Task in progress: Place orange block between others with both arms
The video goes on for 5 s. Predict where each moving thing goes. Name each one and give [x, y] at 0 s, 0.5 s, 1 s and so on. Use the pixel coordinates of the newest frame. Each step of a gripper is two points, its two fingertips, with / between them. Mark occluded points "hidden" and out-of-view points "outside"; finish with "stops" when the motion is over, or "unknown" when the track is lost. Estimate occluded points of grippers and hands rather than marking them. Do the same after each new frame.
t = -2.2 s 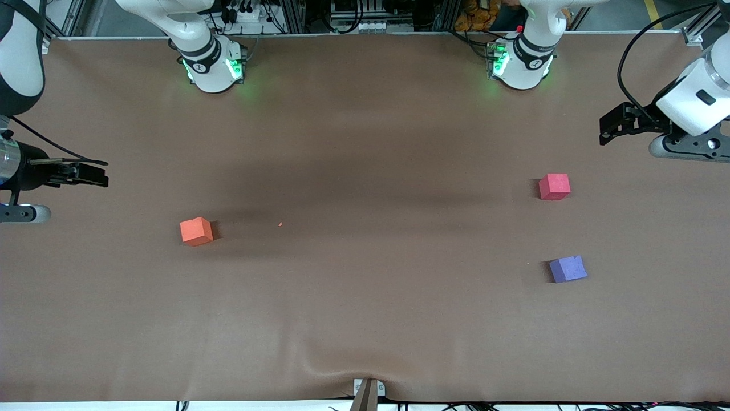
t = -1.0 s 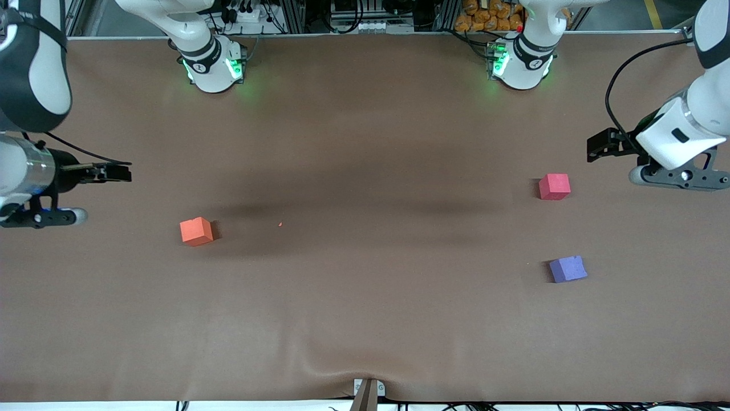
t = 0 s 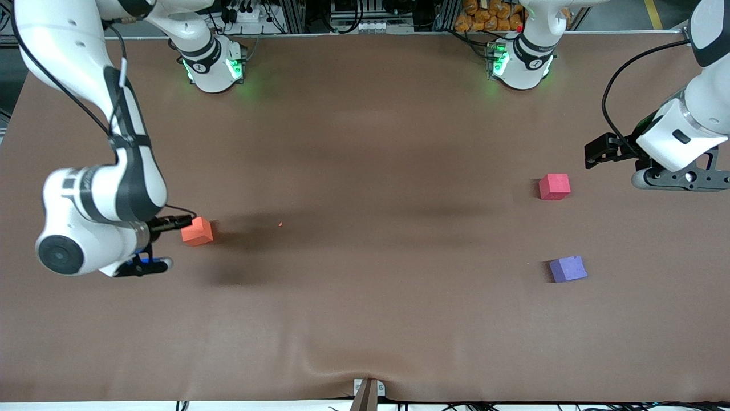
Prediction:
orange block: [196, 232] [196, 232] [196, 232] [198, 233] [203, 234] [238, 240] [287, 229] [321, 212] [354, 195] [376, 184] [378, 185]
robot's left gripper: [589, 165]/[635, 167] [589, 170]/[636, 172] [592, 171]/[639, 173] [596, 171]/[644, 173] [599, 172]/[647, 174] [599, 172]/[647, 174] [599, 172]/[647, 174] [599, 172]/[647, 174] [598, 172]/[646, 174] [551, 161]/[598, 169] [530, 155]/[577, 165]
robot's right gripper: [152, 220]/[186, 216] [166, 237]/[197, 233] [177, 236]/[207, 230] [182, 236]/[210, 228] [191, 237]/[209, 229] [232, 241]/[246, 236] [283, 228]/[299, 227] [340, 206]/[358, 207] [365, 184]/[383, 183] [369, 183]/[388, 181] [362, 190]/[390, 188]

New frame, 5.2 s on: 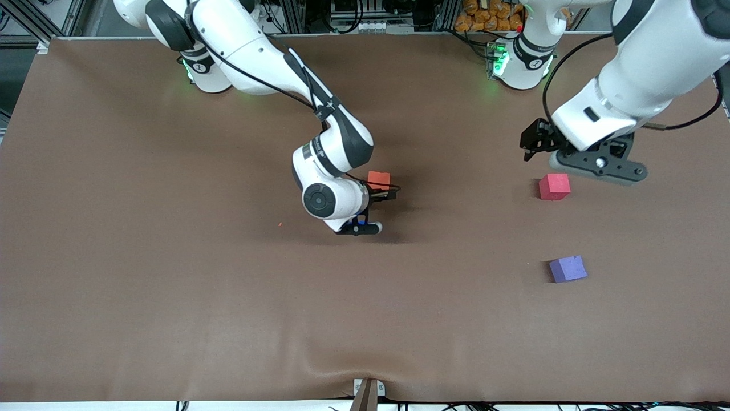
orange block: [379, 185] [379, 185] [379, 185] [379, 185] [379, 185] [379, 185] [379, 185] [379, 185] [379, 185] [395, 196] [460, 239]
robot's left gripper: [528, 158]/[574, 168] [513, 161]/[556, 173] [502, 175]/[543, 187] [492, 200]/[530, 204] [425, 193]/[461, 197] [384, 168]/[417, 171] [371, 170]/[401, 174] [364, 177]/[393, 181] [365, 183]/[390, 186] [374, 191]/[392, 191] [450, 241]/[468, 237]
robot's right gripper: [361, 194]/[390, 193] [327, 209]/[358, 208] [278, 200]/[314, 200] [219, 189]/[260, 192] [144, 193]/[183, 198] [82, 188]/[124, 189] [51, 198]/[96, 195] [47, 191]/[93, 188] [61, 176]/[105, 172] stops

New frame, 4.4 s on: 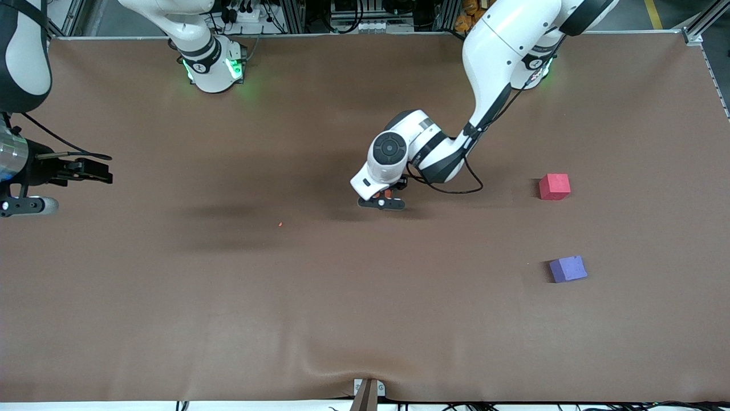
orange block: [382, 187] [447, 230] [499, 236] [535, 231] [547, 227] [558, 224] stops
robot's left gripper: [370, 186]/[388, 187] [427, 234]/[445, 230] [514, 246]/[533, 242] [529, 228]/[548, 225] [547, 225]/[566, 223] [550, 224]/[568, 223] [550, 225]/[568, 223] [543, 234]/[573, 233] [555, 238]/[593, 238] [580, 211]/[624, 210] [603, 182]/[651, 182]
robot's right gripper: [68, 182]/[110, 179] [62, 180]/[104, 177] [61, 181]/[104, 178] [57, 181]/[100, 179] [46, 182]/[90, 180] [43, 181]/[86, 181] [38, 181]/[82, 181] stops

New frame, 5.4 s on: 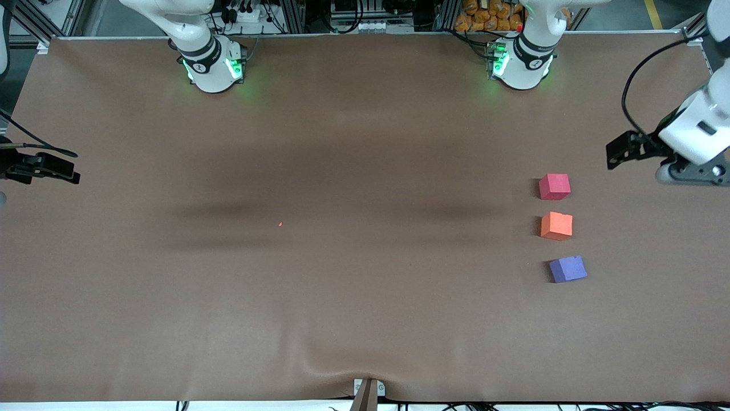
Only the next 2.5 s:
robot's left gripper: [611, 166]/[660, 168] [604, 144]/[654, 149] [605, 136]/[657, 141] stops

